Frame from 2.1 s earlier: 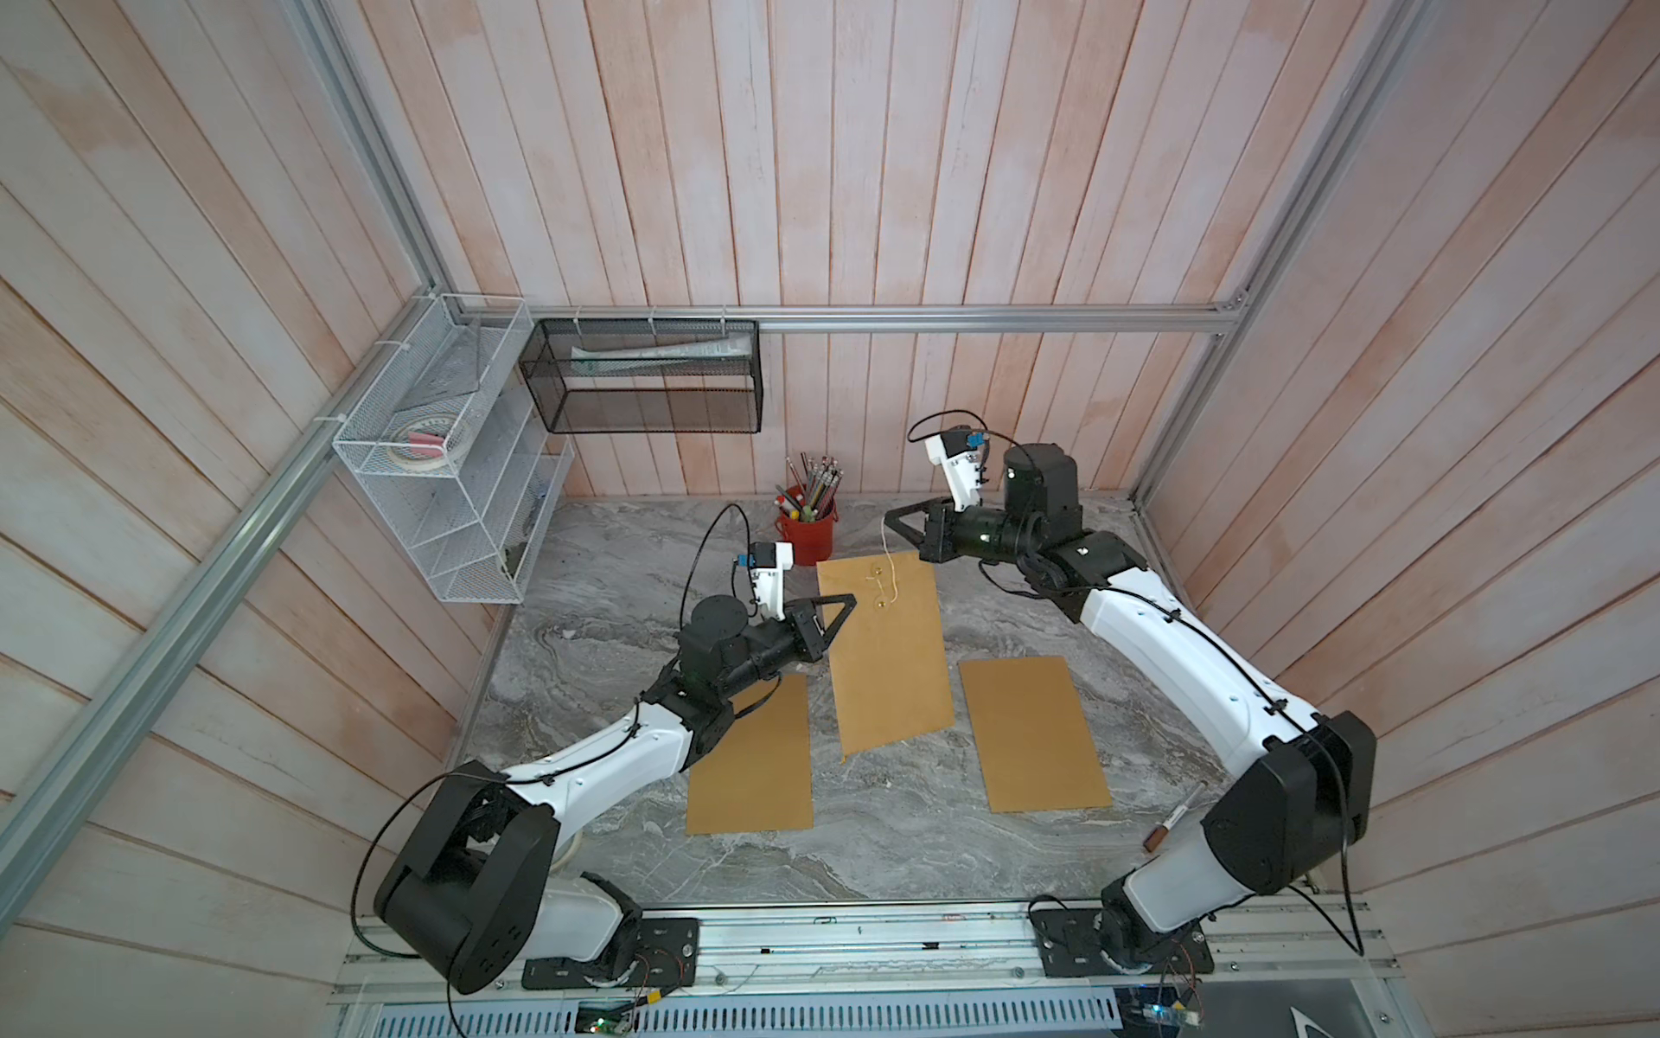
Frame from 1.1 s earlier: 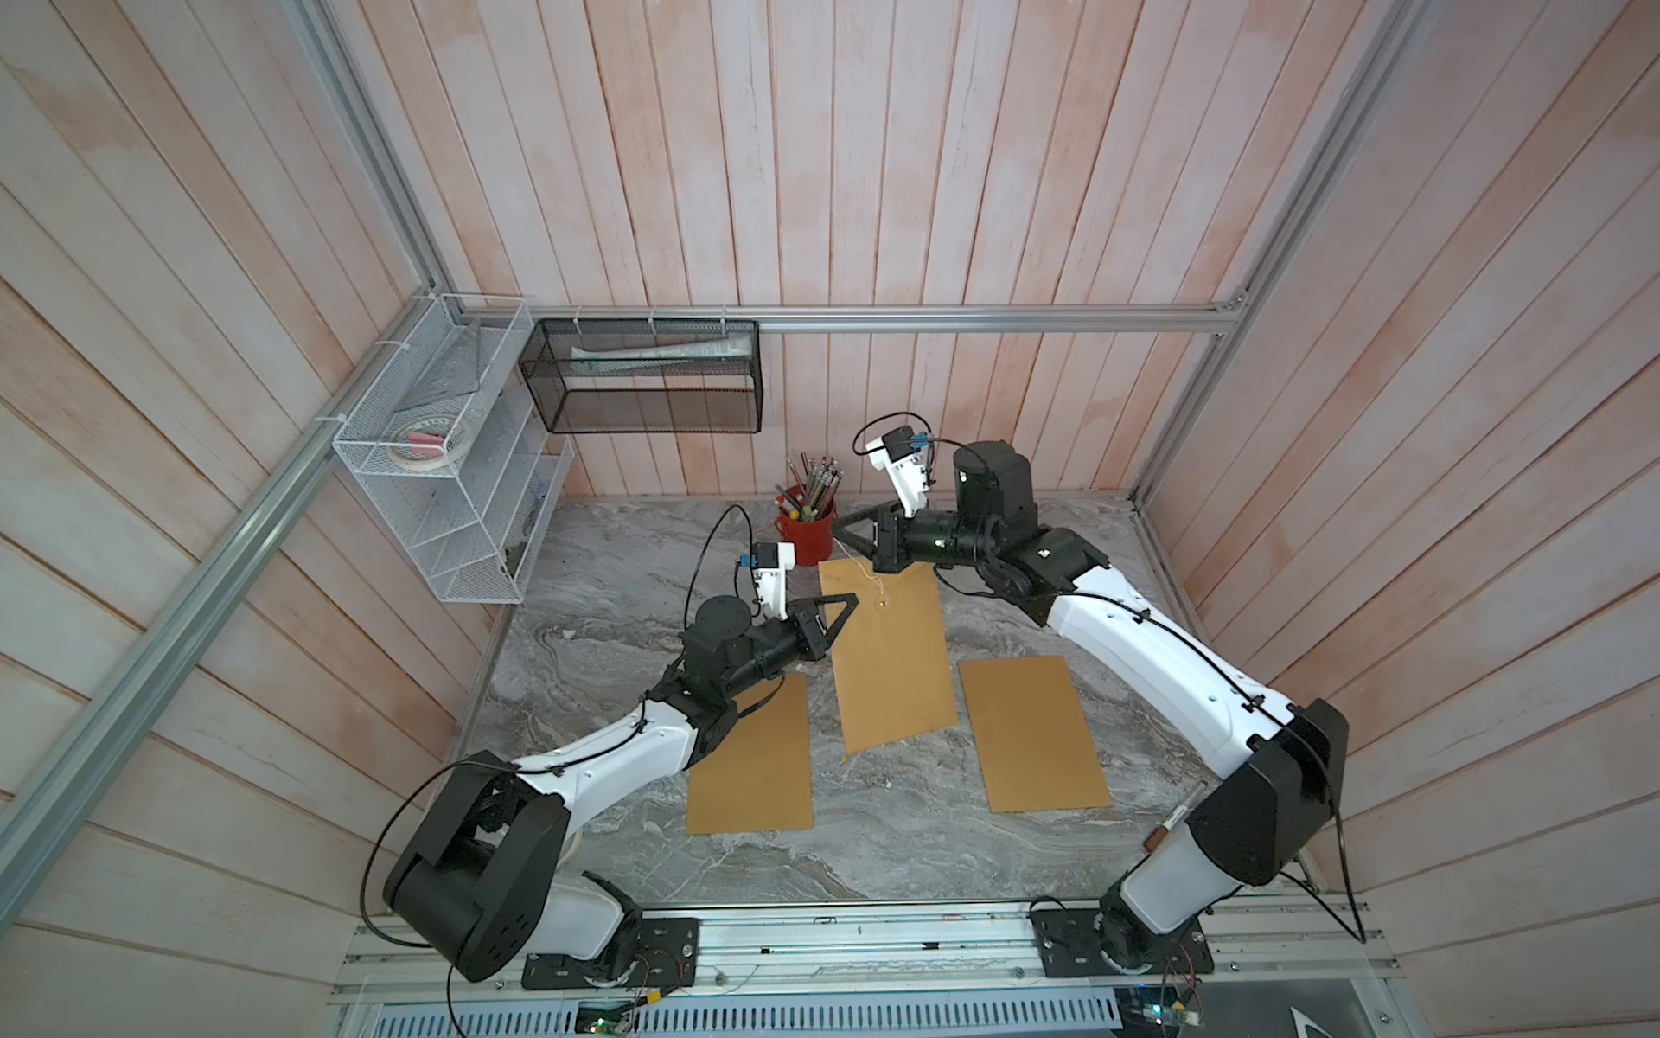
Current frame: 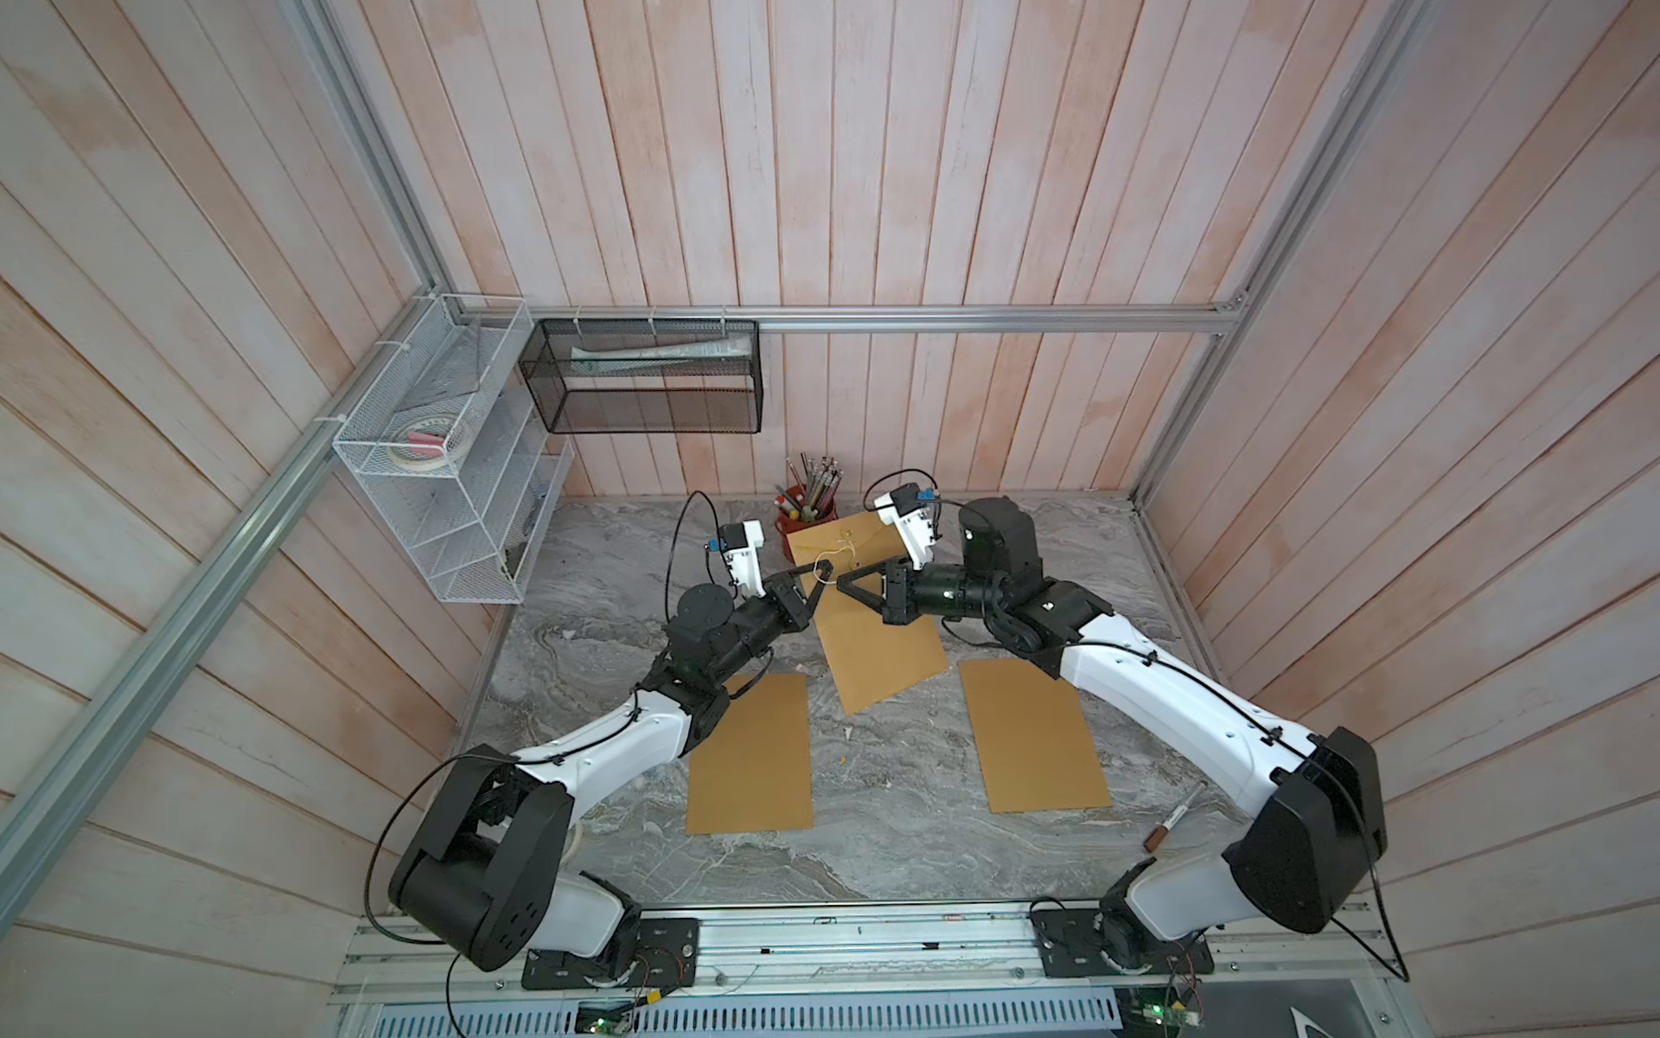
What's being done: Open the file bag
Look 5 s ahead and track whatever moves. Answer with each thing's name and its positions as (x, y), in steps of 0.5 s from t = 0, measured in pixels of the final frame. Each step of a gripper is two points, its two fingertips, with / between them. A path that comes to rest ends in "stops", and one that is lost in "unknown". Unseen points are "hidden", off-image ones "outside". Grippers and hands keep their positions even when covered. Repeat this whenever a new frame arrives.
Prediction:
brown paper file bag: (869, 612) (856, 594) (849, 586) (846, 581) (843, 579) (848, 589) (853, 616) (853, 633) (866, 654) stops
robot's left gripper: (828, 565)/(828, 564) (814, 553)/(815, 553) (808, 546)/(808, 546) (803, 543)/(803, 543) (799, 540)/(799, 540) (807, 549)/(807, 549) (816, 572)/(817, 572) (820, 586)/(820, 586) (837, 605)/(837, 605) (849, 613)/(849, 613) (850, 609)/(850, 609)
robot's right gripper: (838, 584)/(838, 584) (850, 614)/(851, 614) (870, 619)/(870, 619) (900, 618)/(900, 618) (922, 614)/(922, 614) (943, 605)/(943, 605) (968, 576)/(968, 576) (979, 540)/(979, 540) (962, 523)/(962, 523) (922, 500)/(922, 500) (878, 490)/(878, 490)

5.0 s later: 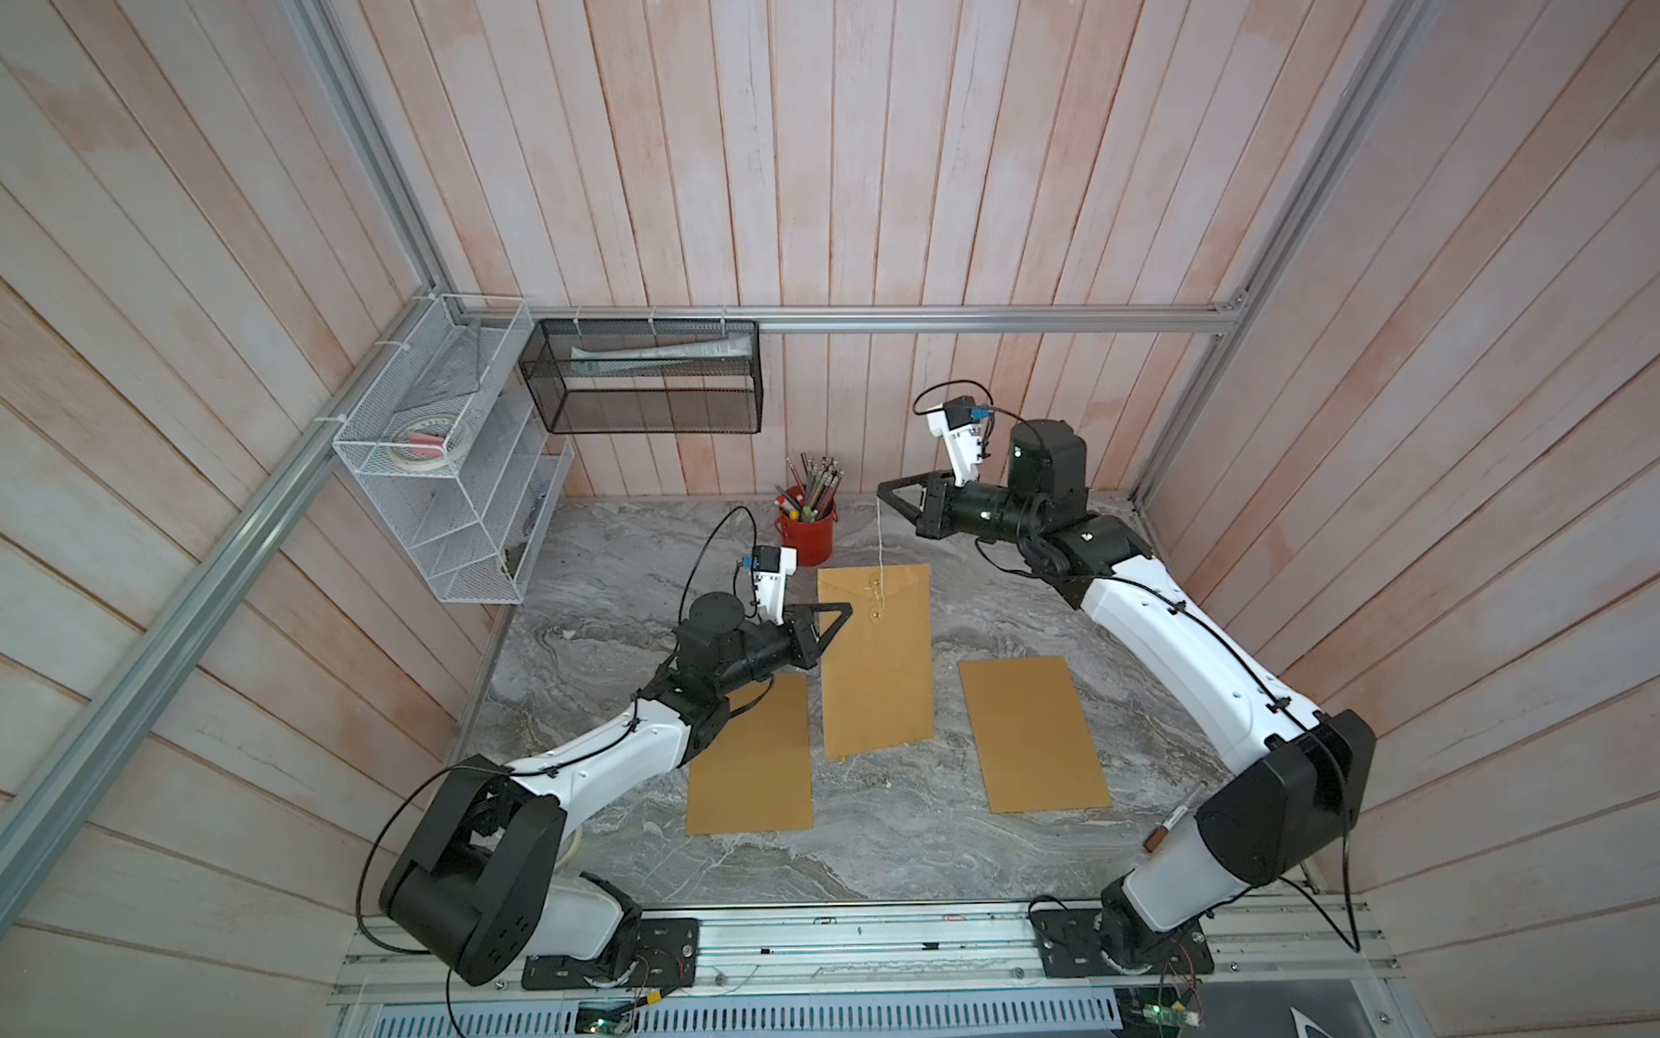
brown paper file bag: (877, 659) (882, 646) (884, 637) (882, 625) (864, 605) (856, 597) (846, 586) (837, 576) stops
robot's left gripper: (850, 609)/(850, 609) (852, 597)/(852, 597) (854, 588)/(854, 589) (847, 577)/(848, 577) (825, 560)/(826, 560) (815, 553)/(815, 553) (806, 542)/(807, 542) (797, 535)/(797, 535) stops
robot's right gripper: (878, 490)/(878, 490) (847, 486)/(847, 486) (815, 486)/(815, 486) (787, 497)/(787, 497) (812, 546)/(812, 546) (845, 600)/(845, 600) (867, 648)/(867, 648) (897, 651)/(897, 651) (916, 654)/(917, 654) (924, 651)/(925, 651) (905, 598)/(913, 597)

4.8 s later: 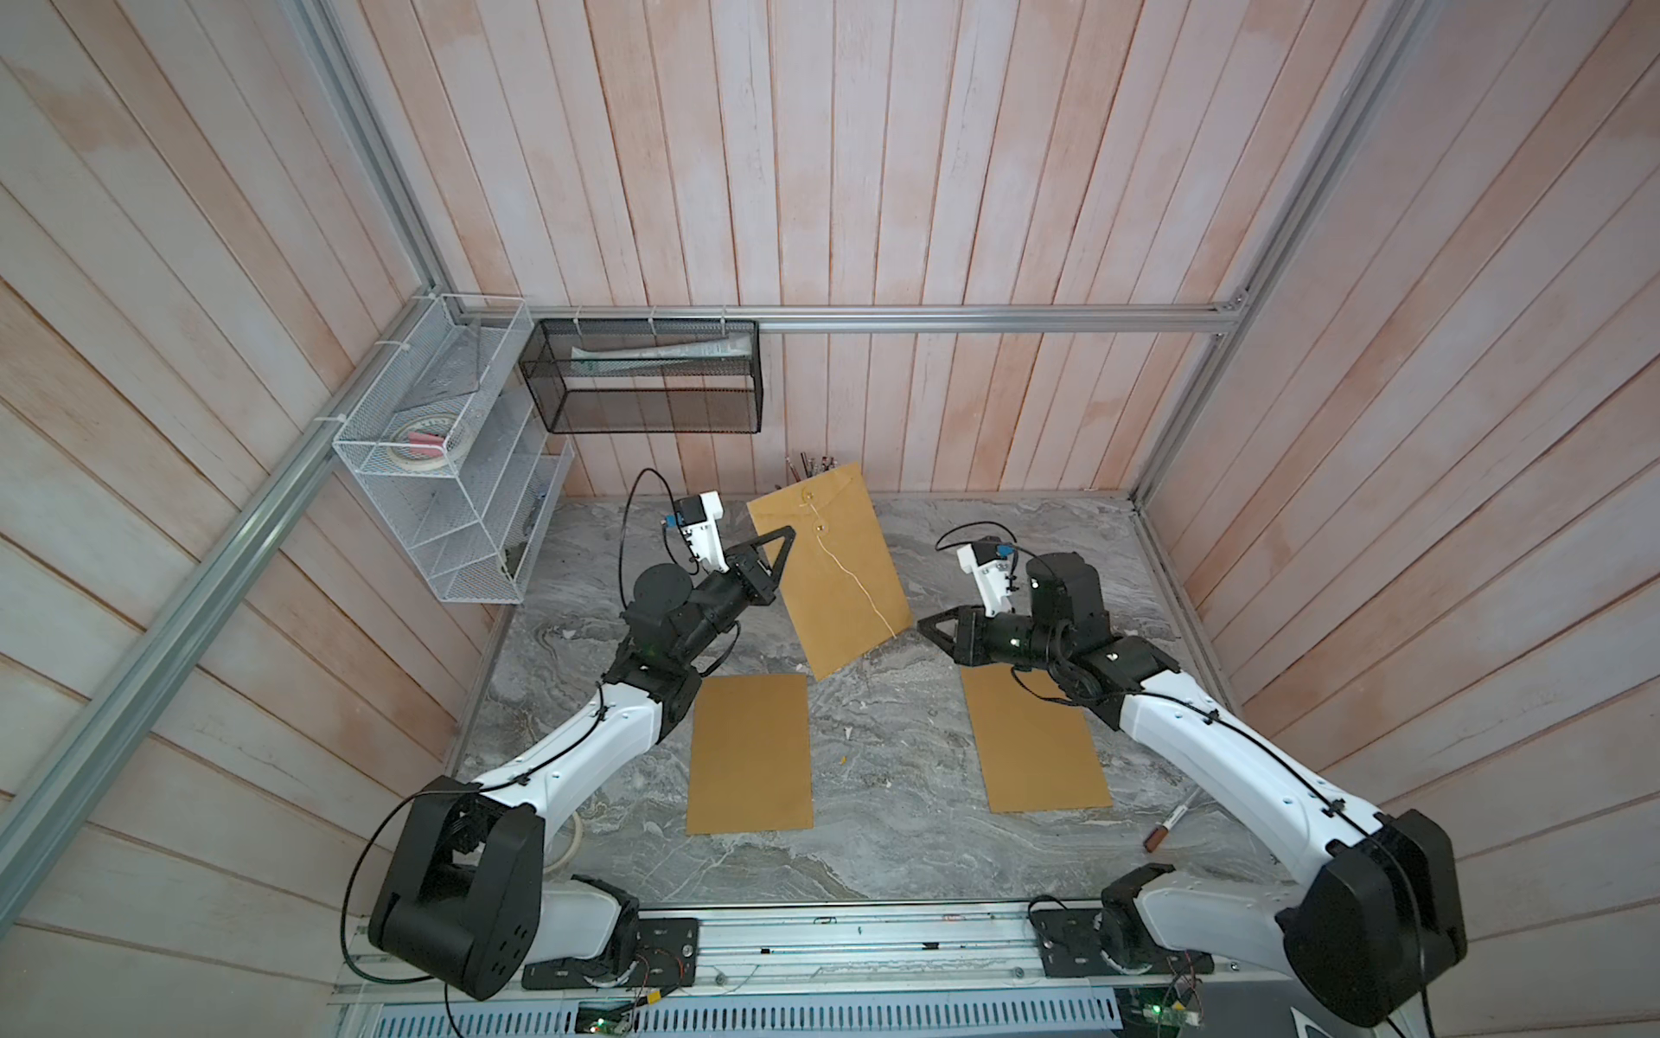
brown paper file bag: (830, 571) (834, 574) (837, 578) (838, 579) (835, 579) (828, 583) (836, 595) (840, 602) (864, 620) (877, 632) (889, 641)
robot's left gripper: (791, 531)/(791, 531) (800, 538)/(800, 538) (800, 538)/(801, 538) (800, 539)/(800, 539) (800, 539)/(800, 539) (795, 541)/(796, 541) (798, 551)/(799, 551) (807, 558)/(807, 558) (840, 578)/(840, 578) (853, 588)/(853, 588) (862, 594)/(862, 594)
robot's right gripper: (919, 625)/(924, 624) (879, 576)/(891, 572) (864, 592)/(879, 587) (862, 598)/(871, 595) (858, 605)/(859, 605) (867, 624)/(868, 624) (898, 620)/(899, 619) (923, 604)/(941, 602) (917, 567)/(933, 566) (913, 559)/(927, 557) (924, 550)/(931, 546)

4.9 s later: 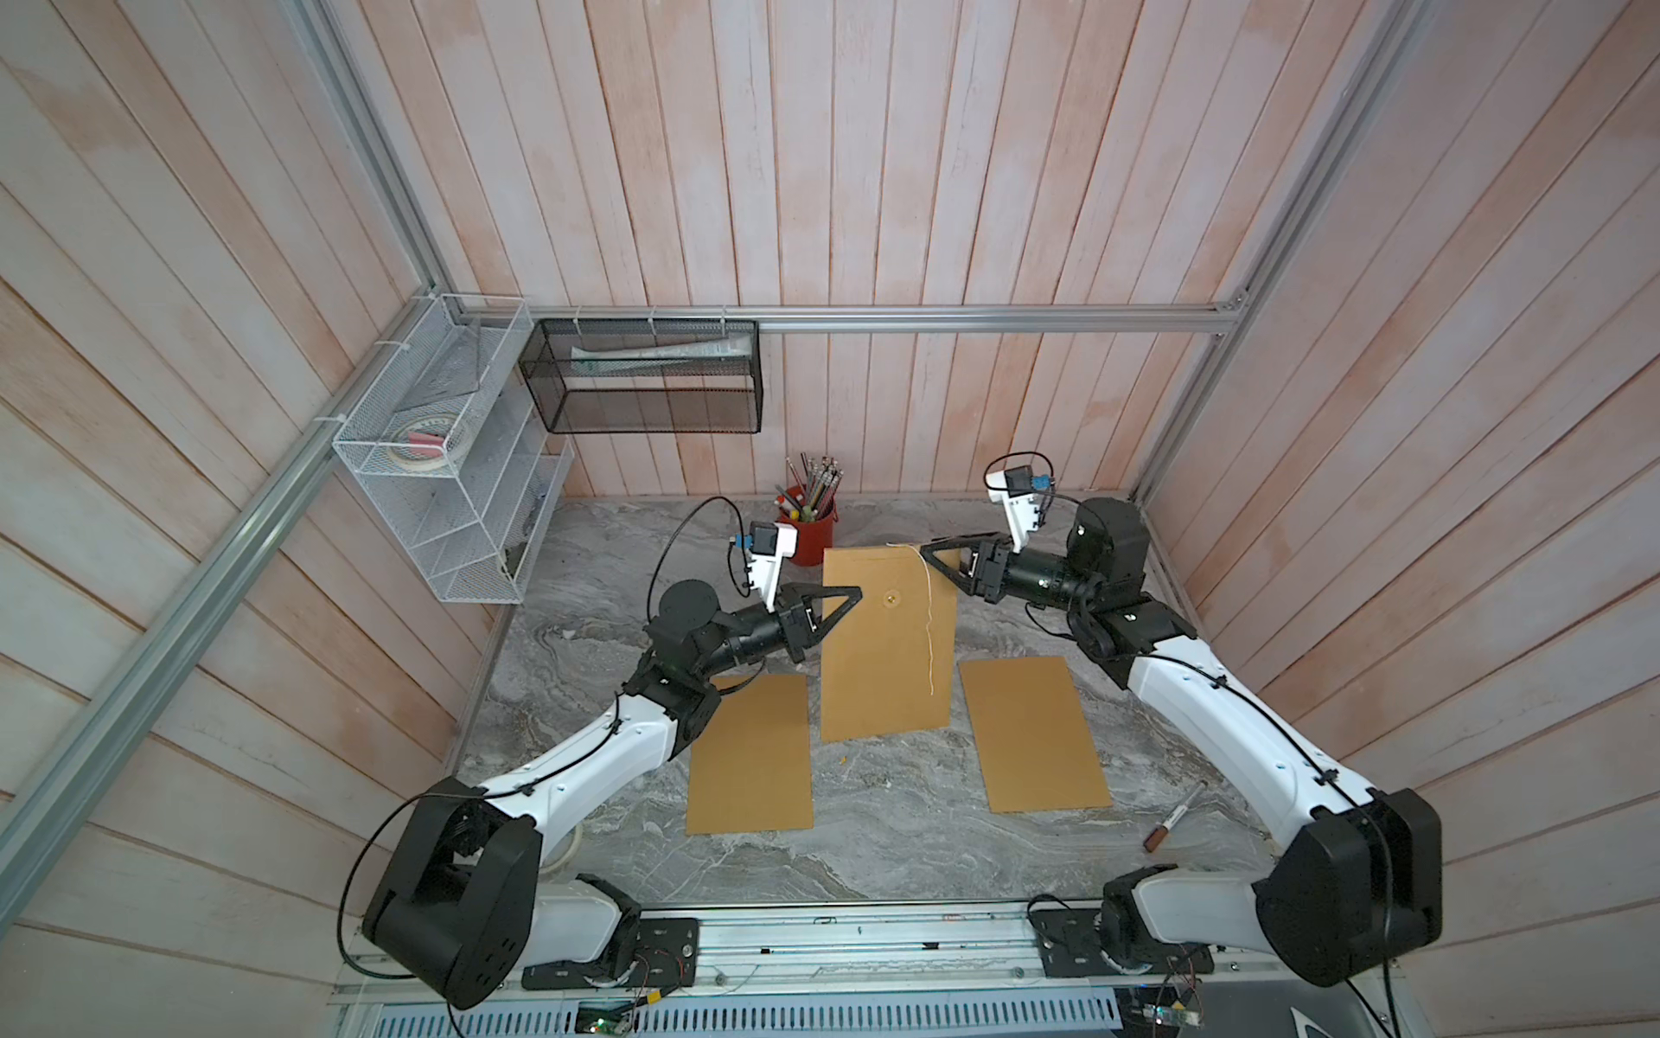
brown paper file bag: (887, 641) (895, 644) (903, 646) (903, 654) (898, 652) (893, 649) (905, 658) (914, 674) (909, 697) (903, 722) (898, 732)
robot's left gripper: (860, 594)/(860, 594) (865, 599)/(866, 599) (868, 604)/(869, 606) (868, 571)/(873, 576) (867, 564)/(868, 564) (848, 555)/(849, 556) (818, 566)/(829, 569) (772, 585)/(790, 587) (767, 599)/(785, 600) stops
robot's right gripper: (922, 549)/(931, 546) (927, 552)/(932, 548) (932, 549)/(932, 549) (930, 559)/(930, 559) (929, 565)/(930, 563) (934, 603)/(934, 603) (950, 607)/(950, 607) (948, 627)/(948, 627) (942, 652)/(942, 652) (934, 675)/(935, 675) (924, 686)/(925, 686)

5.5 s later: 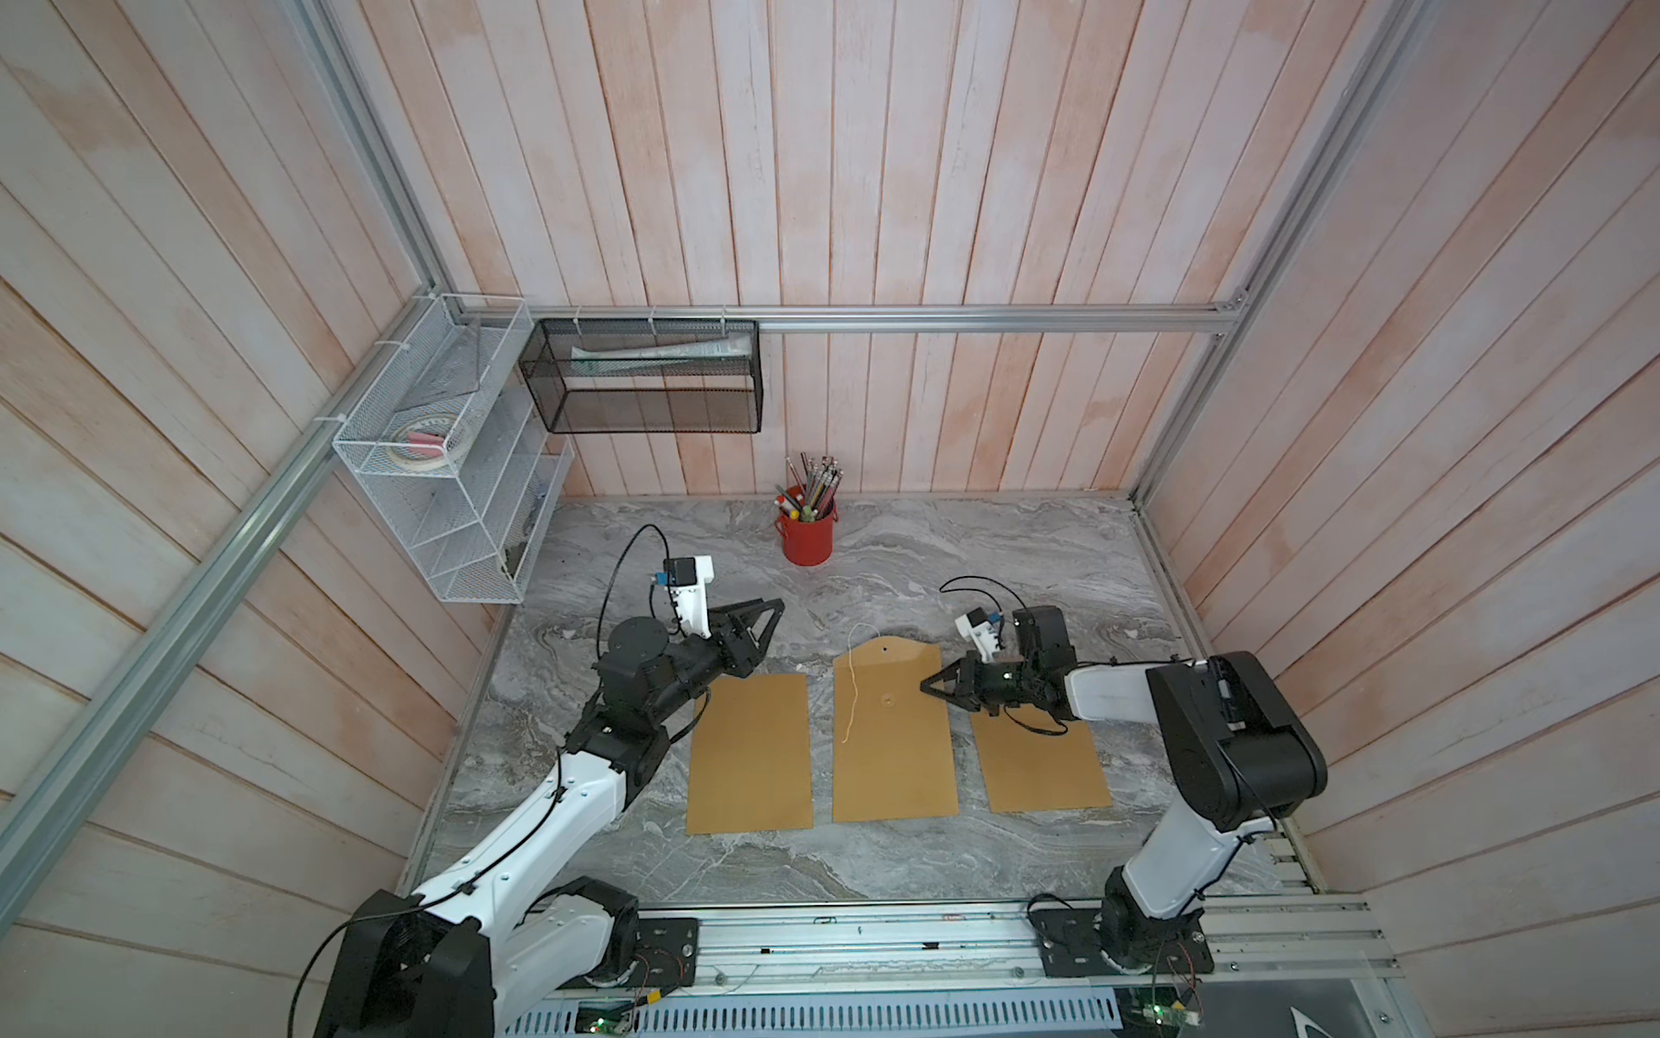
robot's left gripper: (763, 603)/(781, 604) (762, 607)/(781, 608) (761, 606)/(779, 607) (755, 611)/(774, 612) (742, 647)/(762, 642) (716, 691)/(738, 680) (707, 720)/(728, 706) (696, 734)/(716, 721) stops
robot's right gripper: (922, 687)/(923, 688) (920, 688)/(926, 692) (925, 681)/(936, 687) (941, 664)/(954, 670) (941, 659)/(954, 665) (890, 677)/(903, 681) (847, 693)/(861, 696) (810, 694)/(825, 698) (801, 706)/(816, 710) (797, 721)/(813, 725) (792, 722)/(808, 726)

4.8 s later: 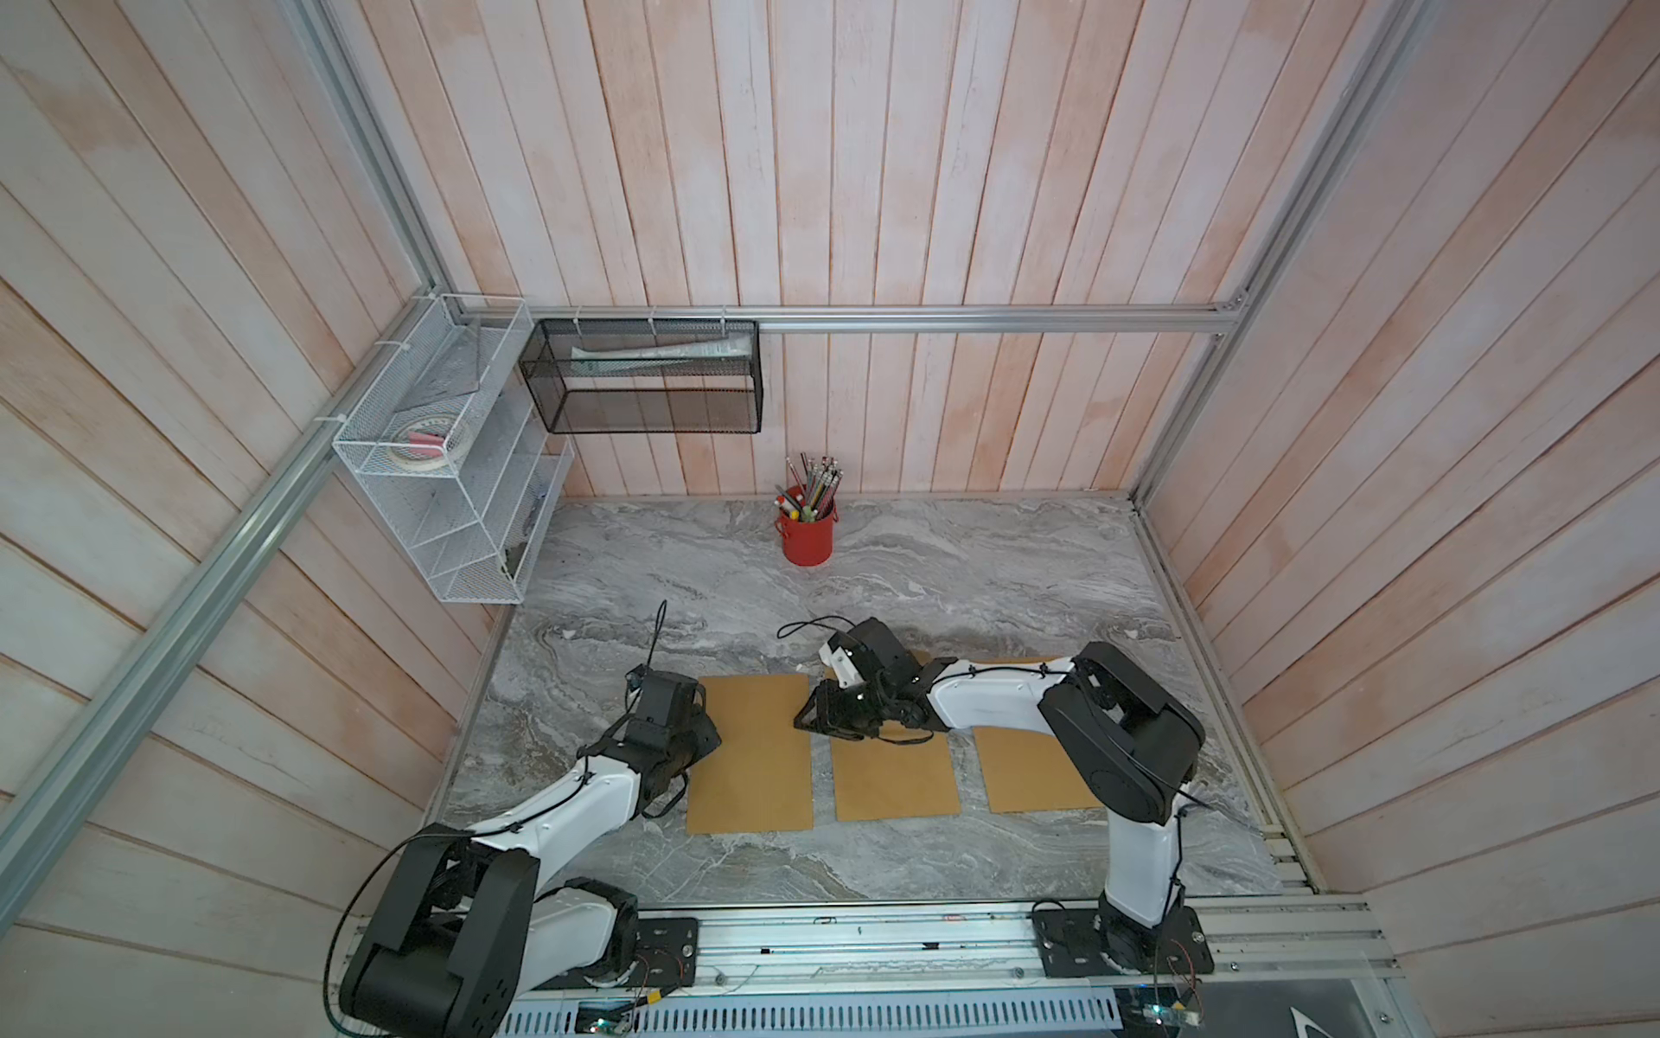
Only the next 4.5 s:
brown paper file bag: (750, 755) (750, 748) (750, 742) (767, 699) (793, 653) (809, 633) (810, 627) (809, 624) (804, 618) (796, 612)
robot's left gripper: (691, 738)/(706, 728) (691, 737)/(705, 728) (691, 736)/(709, 724) (692, 691)/(718, 675) (724, 662)/(755, 647) (747, 641)/(777, 627) (763, 624)/(779, 617) (769, 614)/(770, 614) (763, 608)/(763, 608) (754, 602)/(754, 602)
robot's right gripper: (795, 724)/(811, 728) (784, 717)/(800, 721) (778, 710)/(779, 710) (790, 670)/(790, 670) (821, 629)/(821, 629) (847, 608)/(847, 608) (847, 606)/(847, 606) (846, 602)/(847, 602) (844, 627)/(847, 628) (840, 653)/(841, 653)

